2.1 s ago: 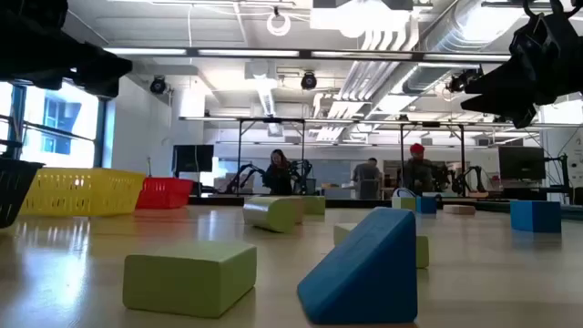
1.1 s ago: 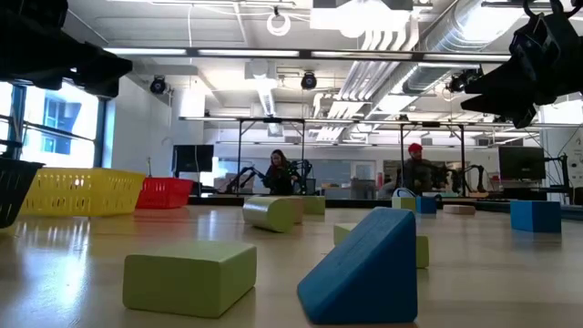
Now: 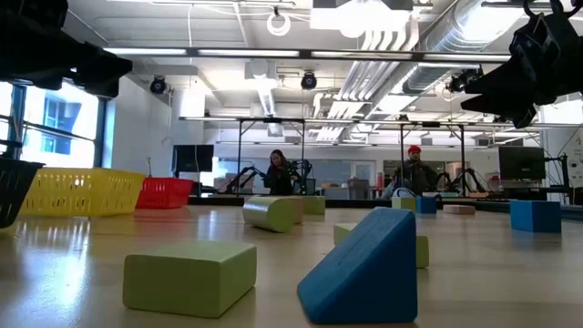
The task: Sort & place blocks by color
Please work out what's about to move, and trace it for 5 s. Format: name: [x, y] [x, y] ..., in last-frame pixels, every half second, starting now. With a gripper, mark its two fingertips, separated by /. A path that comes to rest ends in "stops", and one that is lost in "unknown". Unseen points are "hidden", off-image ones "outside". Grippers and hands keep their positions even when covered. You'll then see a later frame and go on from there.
robot's left gripper: [130, 66]/[99, 56] [130, 66]/[99, 56] [130, 66]/[99, 56] [130, 66]/[99, 56] [130, 66]/[99, 56] [130, 64]/[99, 54] [140, 66]/[118, 57] [152, 72]/[146, 68] [151, 74]/[150, 71] stops
robot's right gripper: [463, 93]/[460, 105] [463, 93]/[460, 105] [463, 93]/[460, 105] [463, 93]/[460, 105] [463, 93]/[460, 105] [461, 86]/[460, 102] [455, 49]/[454, 68] [451, 14]/[449, 34] [421, 5]/[428, 18] [411, 58]/[424, 66] [398, 128]/[413, 133]

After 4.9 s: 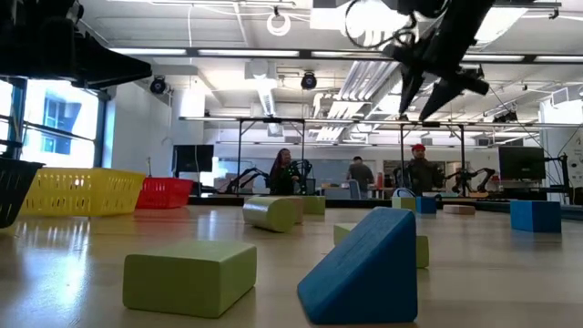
small green cube: [404, 206] [404, 206] [404, 206] [406, 206] [407, 206] [348, 174] [287, 113] [270, 76] [265, 57] [254, 15] [255, 7]
robot's left gripper: [151, 71]/[151, 68] [151, 71]/[151, 68] [151, 71]/[151, 68] [151, 71]/[151, 68] [151, 71]/[151, 68] [151, 71]/[151, 63] [151, 56]/[149, 42] [156, 36]/[157, 21] [195, 54]/[195, 38] [214, 45]/[209, 22] [229, 29]/[224, 5]
robot's right gripper: [400, 117]/[416, 123] [396, 168]/[413, 170] [390, 192]/[407, 193] [394, 203]/[411, 203] [398, 204]/[406, 204] [336, 167]/[343, 171] [283, 103]/[287, 110] [266, 59]/[269, 67] [263, 51]/[265, 59] [254, 4]/[255, 13] outside/[257, 5]

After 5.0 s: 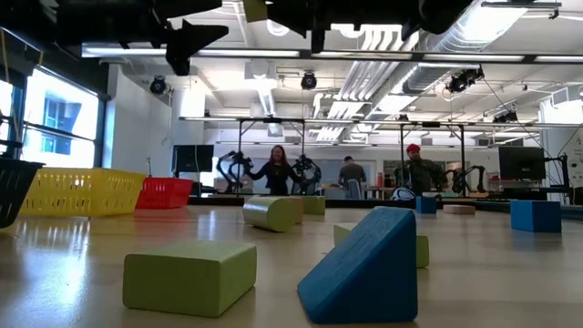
small green cube: [255, 7] [256, 8] [255, 14] [255, 20] [248, 42] [222, 83] [186, 123] [176, 145] hidden hidden hidden
robot's left gripper: [229, 29]/[224, 5] [253, 27]/[250, 5] [268, 32]/[266, 13] [267, 29]/[266, 20] [265, 49]/[265, 42] [215, 92]/[220, 93] [180, 129]/[187, 131] [170, 153]/[177, 155] [162, 161]/[172, 164] [180, 152]/[190, 152] [207, 132]/[216, 130]
robot's right gripper: outside/[257, 5] outside/[257, 6] [255, 2]/[257, 11] [255, 6]/[257, 15] [254, 17]/[260, 36] [256, 33]/[265, 53] [258, 43]/[266, 62] [261, 55]/[270, 73] [261, 58]/[271, 76] [262, 61]/[272, 78] [271, 76]/[286, 90]

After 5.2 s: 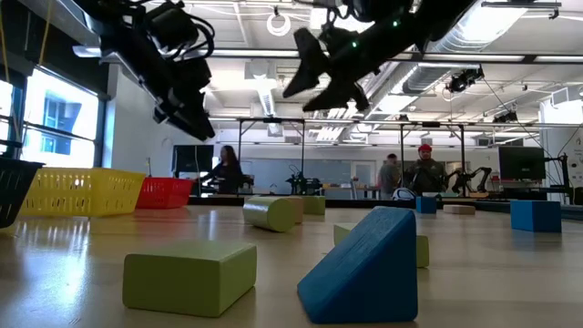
small blue cube: [425, 205] [425, 205] [425, 205] [425, 205] [425, 205] [425, 205] [425, 205] [405, 196] [355, 174] [304, 131] [275, 78]
robot's left gripper: [205, 138]/[212, 136] [210, 136]/[213, 132] [211, 134]/[213, 130] [211, 134]/[213, 130] [211, 134]/[213, 130] [211, 134]/[213, 130] [211, 134]/[213, 130] [211, 134]/[213, 130] [212, 133]/[212, 131] [225, 121]/[224, 122] [248, 88]/[246, 89]
robot's right gripper: [285, 98]/[302, 110] [327, 148]/[346, 154] [365, 171]/[385, 173] [398, 184]/[420, 183] [406, 187]/[429, 186] [411, 195]/[433, 193] [413, 208]/[435, 205] [413, 209]/[422, 208] [358, 191]/[366, 194] [294, 130]/[298, 138] [270, 66]/[270, 77]

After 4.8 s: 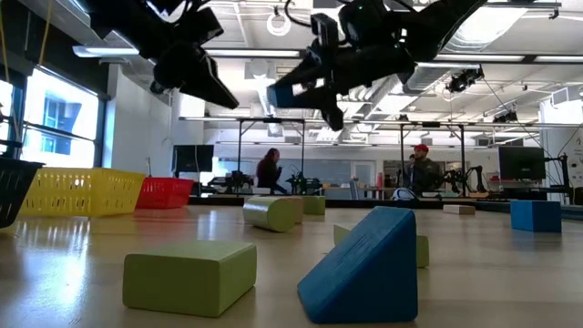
small blue cube: [280, 96] [269, 51] [266, 44] [264, 34] [261, 38] [256, 52] [215, 101] [158, 127] [103, 146] hidden hidden
robot's left gripper: [238, 104]/[236, 106] [256, 68]/[256, 69] [260, 43]/[263, 46] [262, 34]/[265, 37] [263, 33]/[265, 36] [255, 59]/[256, 62] [214, 105]/[212, 110] [156, 129]/[152, 133] [100, 150]/[94, 152] [84, 154]/[78, 155] [96, 151]/[86, 155]
robot's right gripper: [275, 89]/[277, 99] [266, 43]/[266, 56] [264, 41]/[264, 52] [259, 26]/[260, 38] [259, 22]/[259, 38] [258, 26]/[260, 52] [259, 46]/[263, 72] [261, 59]/[266, 84] [263, 71]/[270, 94] [269, 95]/[279, 114] [267, 92]/[277, 111]

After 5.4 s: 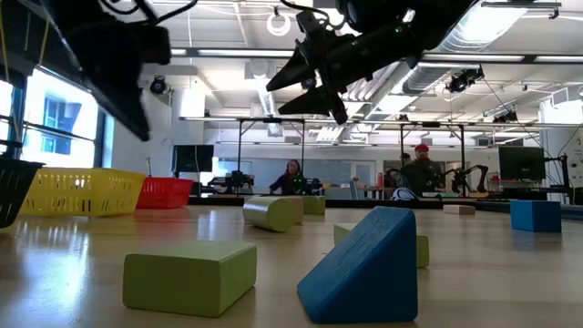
tan wooden block: [281, 210] [281, 210] [281, 210] [281, 210] [281, 210] [281, 210] [266, 195] [251, 180] [215, 142] [111, 117] [49, 102]
robot's left gripper: [151, 139]/[152, 132] [213, 97]/[217, 82] [236, 77]/[243, 61] [257, 121]/[267, 113] [269, 156]/[281, 151] [274, 187]/[286, 187] [273, 217]/[283, 222] [272, 207]/[275, 210] [223, 150]/[222, 151] [130, 120]/[123, 117] outside
robot's right gripper: [266, 91]/[277, 110] [263, 76]/[273, 96] [267, 77]/[276, 94] [270, 82]/[280, 97] [273, 90]/[284, 104] [275, 93]/[287, 107] [276, 97]/[288, 110] [278, 99]/[290, 112] [277, 99]/[289, 111] [278, 109]/[288, 115] [282, 130]/[291, 135]

